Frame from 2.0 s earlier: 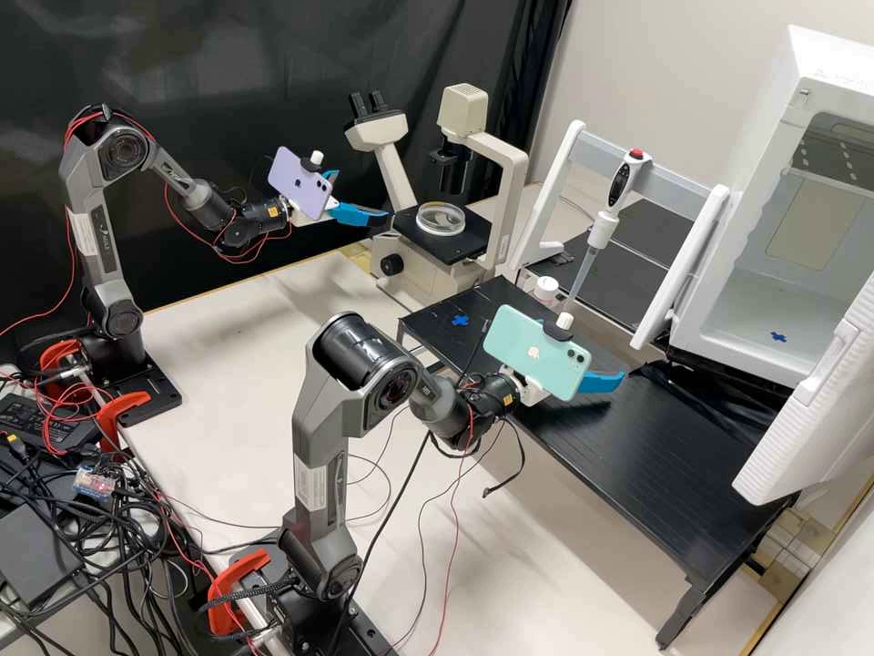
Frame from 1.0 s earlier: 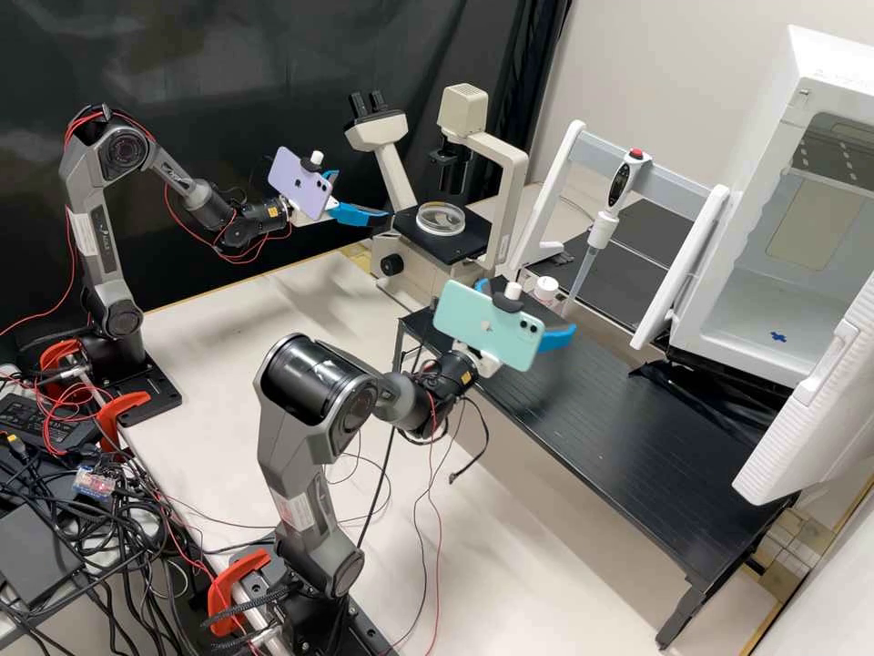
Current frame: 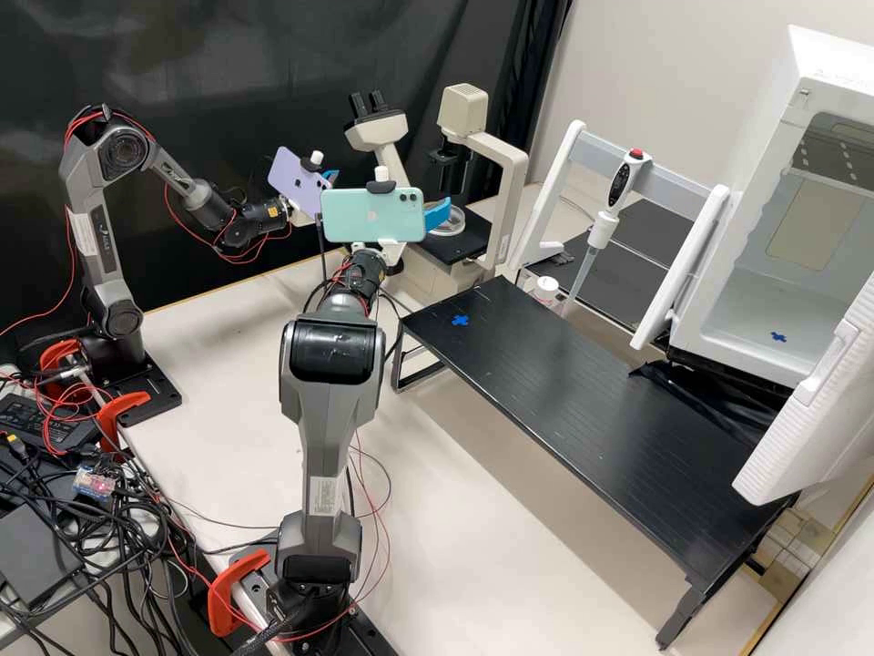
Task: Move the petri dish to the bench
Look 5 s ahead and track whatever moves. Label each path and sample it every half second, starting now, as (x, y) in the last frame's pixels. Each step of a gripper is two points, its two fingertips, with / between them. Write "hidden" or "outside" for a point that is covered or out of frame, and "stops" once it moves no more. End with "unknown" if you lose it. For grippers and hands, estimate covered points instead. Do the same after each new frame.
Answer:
robot's right gripper: (448, 202)/(368, 196) (446, 199)/(372, 196) (471, 222)/(402, 204) (473, 226)/(405, 211) (455, 234)/(416, 225) (451, 235)/(412, 225) (449, 234)/(410, 224) (457, 231)/(418, 221) (511, 243)/(443, 222) (508, 241)/(440, 222) (503, 239)/(436, 219)

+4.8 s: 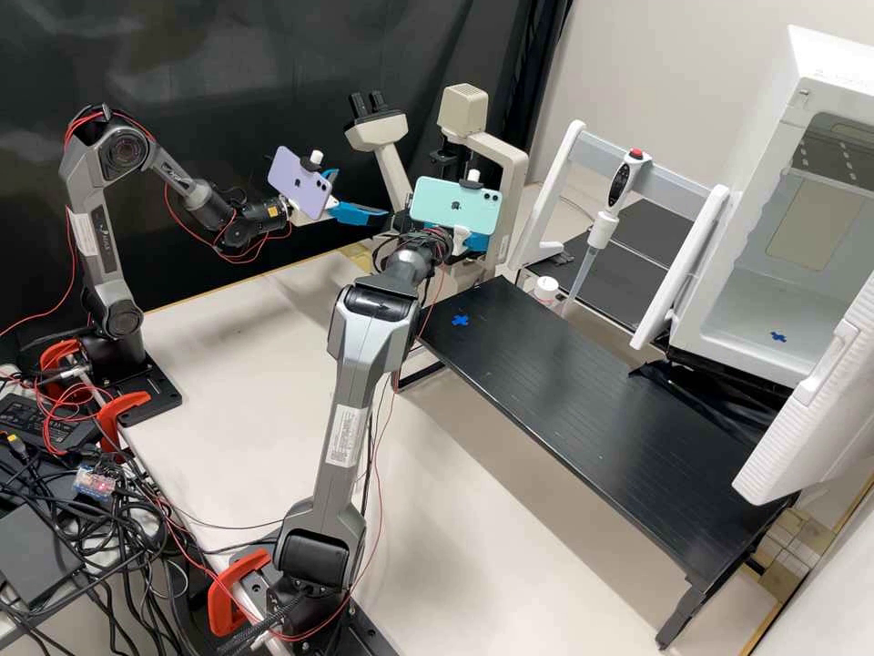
robot's right gripper: (504, 240)/(437, 220) (502, 234)/(435, 215) (500, 231)/(434, 213) (500, 230)/(434, 212) (486, 230)/(448, 220) (486, 230)/(448, 220) (487, 235)/(449, 224) (486, 237)/(447, 226) (486, 234)/(446, 222) (470, 218)/(427, 210) (474, 234)/(430, 228)

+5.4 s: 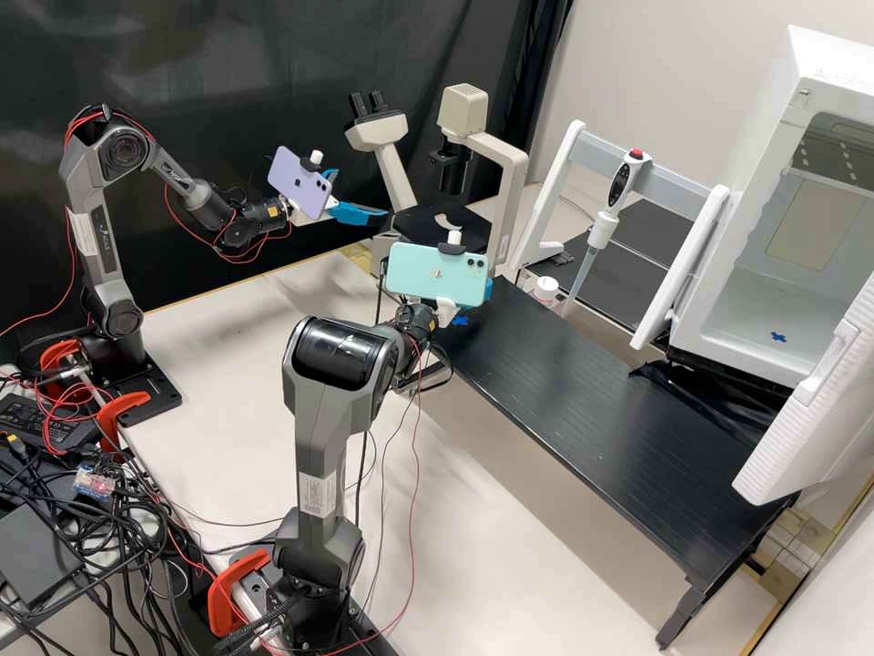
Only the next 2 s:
robot's right gripper: (487, 282)/(442, 271) (490, 312)/(445, 299) (506, 317)/(429, 296) (509, 321)/(432, 298) (513, 291)/(429, 266)

